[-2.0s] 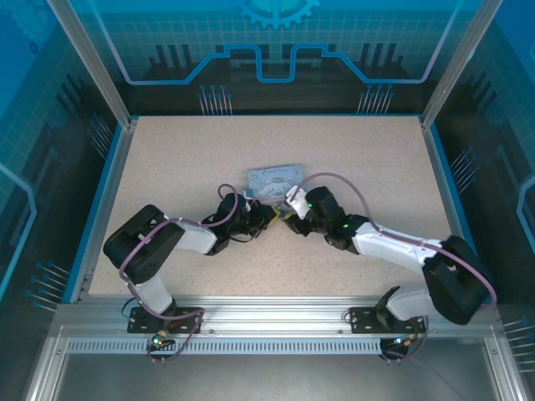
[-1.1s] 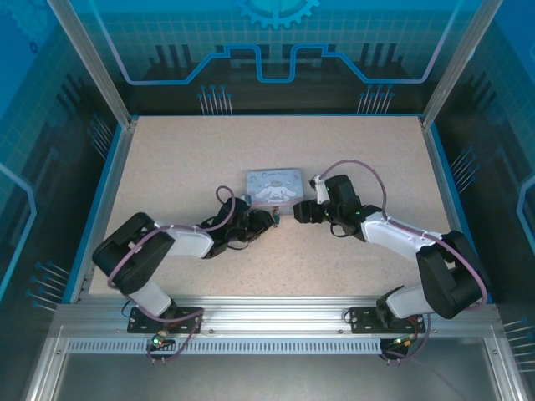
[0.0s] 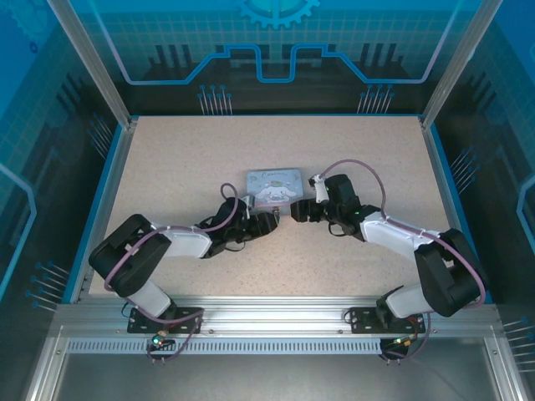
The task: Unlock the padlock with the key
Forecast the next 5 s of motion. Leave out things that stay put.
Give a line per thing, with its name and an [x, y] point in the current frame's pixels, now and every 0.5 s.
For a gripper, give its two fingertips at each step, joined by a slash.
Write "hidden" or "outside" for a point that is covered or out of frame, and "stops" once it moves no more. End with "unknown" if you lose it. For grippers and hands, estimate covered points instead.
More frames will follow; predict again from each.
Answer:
light blue cartoon tin box: [275, 191] [275, 191] [275, 191] [275, 191] [275, 191] [272, 191] [267, 193] [262, 199] [257, 200] stops
small teal padlock: [277, 217] hidden hidden hidden [278, 217] [271, 216] [263, 217] [254, 221] [250, 224] stops
small silver key: [276, 226] hidden hidden hidden hidden hidden [267, 224] [258, 229] [253, 232] stops
robot's left gripper: [263, 228]/[276, 223] [267, 223]/[280, 219] [271, 219]/[284, 217] [276, 219]/[282, 219] [279, 223]/[281, 223] [274, 223]/[275, 223] [261, 220]/[262, 220] [253, 227]/[254, 227] [249, 229]/[249, 229] stops
robot's right gripper: [293, 208]/[310, 204] [293, 208]/[311, 204] [296, 208]/[314, 204] [298, 209]/[317, 205] [299, 208]/[318, 204] [300, 209]/[319, 204] [295, 212]/[315, 209] [277, 202]/[299, 202] [269, 200]/[294, 200] [267, 202]/[292, 199] [283, 218]/[306, 205]

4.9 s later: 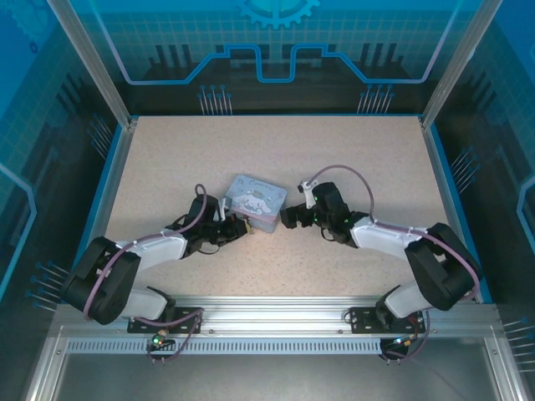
small teal padlock: [246, 225] [248, 219] [250, 216] [250, 216] [249, 214] [250, 213] [252, 212] [250, 216] [248, 221] stops
small silver key: [251, 232] [252, 226] [253, 223] hidden hidden hidden [257, 220] [253, 224] [252, 229] stops
robot's left gripper: [247, 230]/[248, 230] [250, 223]/[251, 223] [252, 221]/[252, 221] [252, 221]/[252, 221] [252, 220]/[252, 220] [251, 219]/[252, 219] [252, 217]/[252, 217] [252, 220]/[252, 220] [247, 229]/[252, 225] [214, 210]/[232, 197] [213, 184]/[231, 171]
robot's right gripper: [284, 211]/[308, 202] [266, 234]/[281, 216] [259, 229]/[270, 211] [256, 228]/[263, 214] [256, 222]/[258, 217] [256, 220]/[256, 220] [258, 219]/[258, 218] [258, 227]/[265, 219] [279, 211]/[300, 200] [277, 195]/[302, 196] [273, 202]/[296, 206]

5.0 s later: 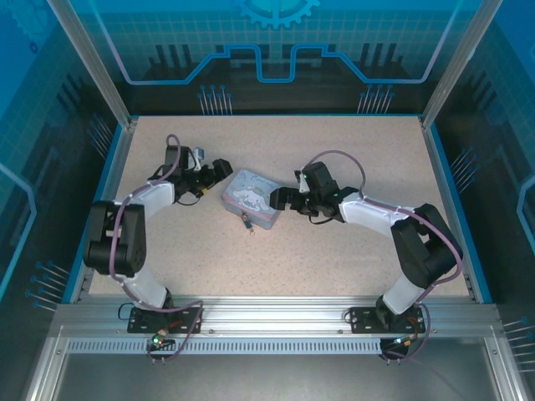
light blue cartoon tin box: [252, 199] [257, 200] [272, 201] [271, 201] [271, 200] [271, 200] [271, 200] [271, 200] [271, 200] [270, 200] [276, 203]
small teal padlock: [247, 222] [252, 224] [269, 226] [269, 226] [269, 226] [269, 226] hidden hidden hidden hidden hidden
small silver key: [252, 231] [254, 233] [264, 232] [264, 232] [264, 232] [264, 232] [264, 232] hidden hidden hidden hidden
robot's left gripper: [213, 185]/[231, 171] [237, 186]/[248, 178] [240, 201]/[254, 193] [217, 190]/[233, 181] [202, 197]/[220, 187] [201, 197]/[218, 186] [201, 197]/[218, 186] [202, 198]/[218, 186] [202, 198]/[218, 186] [202, 199]/[218, 186] [218, 196]/[234, 186]
robot's right gripper: [273, 202]/[296, 206] [266, 200]/[289, 204] [276, 185]/[297, 187] [304, 165]/[327, 167] [277, 225]/[292, 228] [270, 227]/[281, 231] [269, 230]/[278, 233] [266, 228]/[274, 231] [265, 227]/[272, 230] [267, 228]/[270, 229] [282, 230]/[284, 231]

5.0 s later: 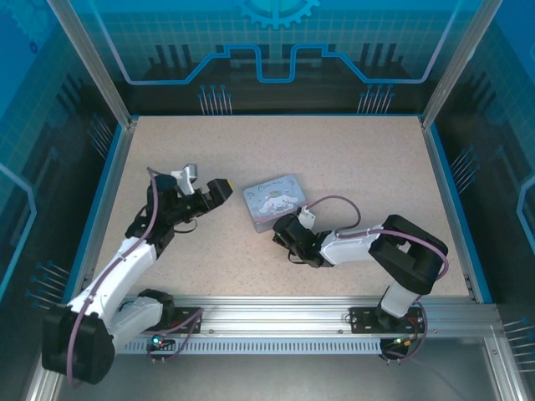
small teal padlock: hidden hidden hidden hidden hidden [295, 222] [295, 222] [295, 222] [297, 220] [302, 214] [308, 208]
small silver key: hidden hidden hidden hidden hidden [293, 231] [293, 231] [294, 231] [295, 229] [300, 223] [305, 217]
robot's left gripper: [217, 196]/[233, 186] [262, 198]/[278, 192] [268, 209]/[285, 203] [271, 207]/[287, 202] stops
robot's right gripper: [282, 230]/[284, 231] [289, 229]/[291, 230] [294, 226]/[296, 227] [299, 223]/[302, 223] [297, 223]/[309, 224] [296, 222]/[305, 224] [297, 224]/[303, 225] [297, 223]/[299, 224] [299, 222]/[299, 222] [302, 218]/[302, 218] [306, 211]/[306, 212]

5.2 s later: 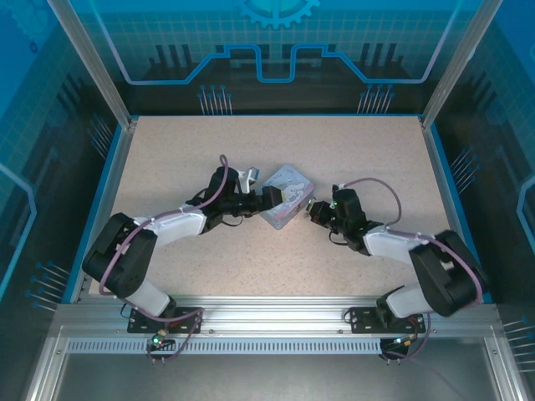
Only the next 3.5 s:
small teal padlock: [310, 206] [316, 226] [303, 248] stops
small silver key: [307, 215] [314, 236] [303, 256] stops
robot's left gripper: [267, 206]/[284, 199] [226, 180]/[242, 176] [219, 203]/[236, 196] [213, 203]/[232, 196] [169, 195]/[198, 187] [160, 208]/[189, 202] [179, 189]/[207, 191] [175, 186]/[202, 186]
robot's right gripper: [312, 208]/[313, 209] [319, 228]/[320, 228] [307, 249]/[308, 250] [308, 236]/[319, 240] [355, 201]/[385, 206] [351, 194]/[379, 194] [349, 187]/[376, 184] [343, 188]/[370, 183]

